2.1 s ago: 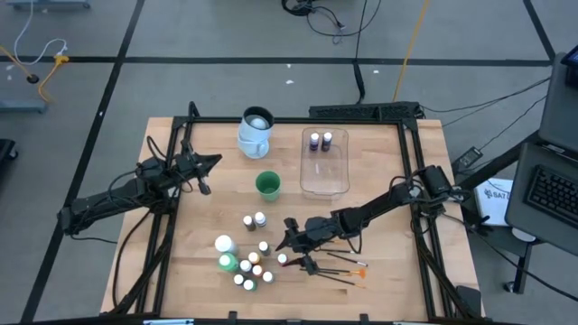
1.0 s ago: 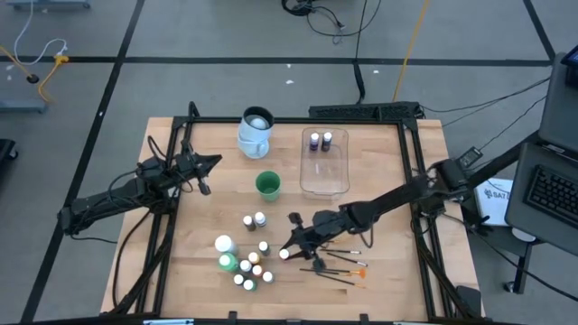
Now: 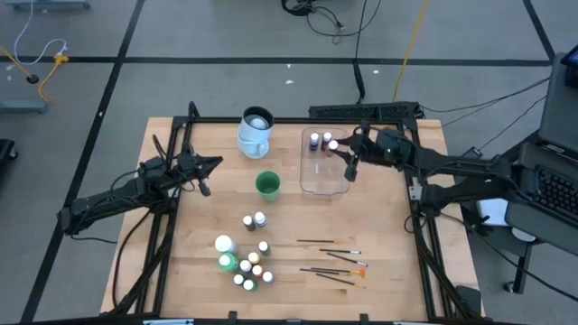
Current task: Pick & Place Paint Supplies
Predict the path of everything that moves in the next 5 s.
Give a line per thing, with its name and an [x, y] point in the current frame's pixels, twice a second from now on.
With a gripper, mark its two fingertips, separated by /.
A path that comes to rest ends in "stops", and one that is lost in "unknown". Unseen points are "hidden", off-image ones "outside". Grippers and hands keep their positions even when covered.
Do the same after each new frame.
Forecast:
red paint bottle: [331, 149] [332, 146] [333, 143] [334, 140] stops
robot's right gripper: [331, 146]/[333, 140] [333, 141]/[336, 137] [331, 137]/[335, 133] [331, 134]/[335, 130] [330, 133]/[335, 129] [330, 135]/[336, 130] [331, 136]/[336, 131] [330, 134]/[339, 127] [325, 157]/[327, 146] [334, 168]/[335, 166] [337, 185]/[340, 172]

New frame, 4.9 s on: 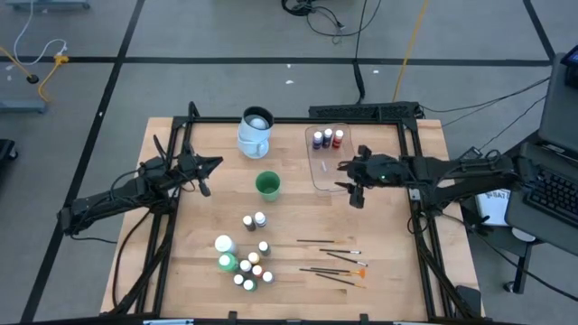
robot's right gripper: [336, 182]/[339, 169] [343, 189]/[344, 176] [340, 193]/[341, 182] [324, 191]/[324, 189] [321, 191]/[322, 189] [315, 194]/[317, 182] [320, 186]/[321, 175] [352, 178]/[351, 177] [361, 174]/[361, 174] [357, 180]/[357, 180] [356, 181]/[356, 181]

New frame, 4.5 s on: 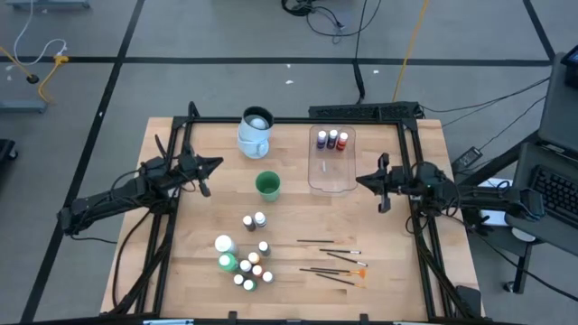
robot's left gripper: [223, 158]/[224, 160] [223, 158]/[223, 159] [222, 156]/[222, 157] [221, 162]/[221, 164] [251, 163]/[251, 164] [255, 177]/[256, 179] [259, 196]/[260, 209] [258, 203]/[260, 219] [259, 208]/[259, 224] [259, 210]/[259, 222] [257, 212]/[256, 218]

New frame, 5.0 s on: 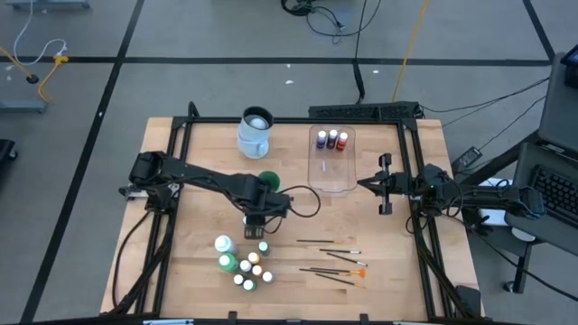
black paint bottle with white label: hidden hidden hidden [322, 149] hidden hidden [314, 166] stops
robot's left gripper: [257, 212]/[256, 218] [272, 195]/[271, 201] [306, 138]/[307, 144] [317, 138]/[318, 143] [314, 140]/[315, 145] [313, 141]/[315, 148] [316, 133]/[318, 145] [309, 134]/[311, 148] [267, 139]/[267, 140] [231, 168]/[231, 168] [229, 169]/[229, 169]
robot's right gripper: [358, 184]/[358, 184] [358, 184]/[358, 184] [358, 183]/[358, 183] [357, 184]/[357, 184] [358, 183]/[358, 183] [358, 183]/[358, 183] [358, 183]/[358, 183] [357, 184]/[357, 184] [356, 185]/[356, 185] [356, 185]/[356, 184] [332, 175]/[332, 175]

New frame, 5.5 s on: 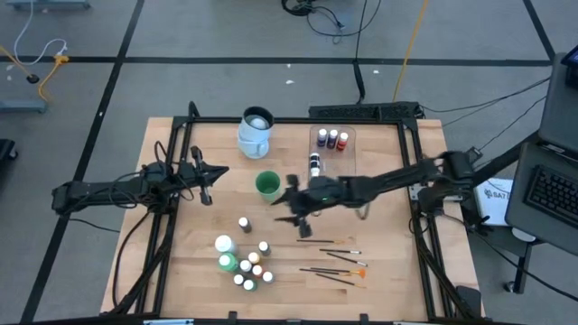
dark gray paint bottle: [265, 248] [265, 248] [265, 248] [265, 248] [265, 248] [265, 248] [263, 245] [286, 215] [309, 186] [331, 156] [325, 152]
robot's right gripper: [273, 220]/[270, 206] [264, 244]/[257, 230] [262, 247]/[255, 233] [265, 250]/[257, 237] [263, 251]/[256, 238] [263, 251]/[259, 243] [262, 245]/[258, 238] [293, 208]/[291, 201] [325, 161]/[328, 154] [329, 151]/[332, 146] [323, 147]/[326, 142]

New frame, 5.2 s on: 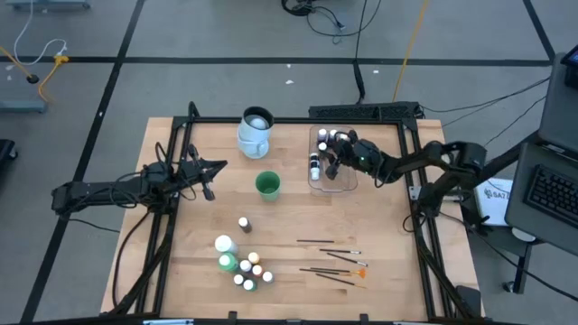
robot's left gripper: [227, 161]/[228, 163] [227, 161]/[228, 163] [227, 162]/[228, 163] [228, 163]/[229, 165] [228, 163]/[229, 165] [228, 163]/[229, 165] [225, 157]/[226, 158] [216, 145]/[217, 146] [248, 149]/[248, 151] [248, 167]/[249, 168] [249, 192]/[251, 200]
robot's right gripper: [318, 146]/[321, 141] [321, 139]/[324, 134] [319, 138]/[325, 131] [329, 136]/[333, 129] [373, 153]/[373, 153] [375, 161]/[375, 161] [371, 163]/[371, 163] stops

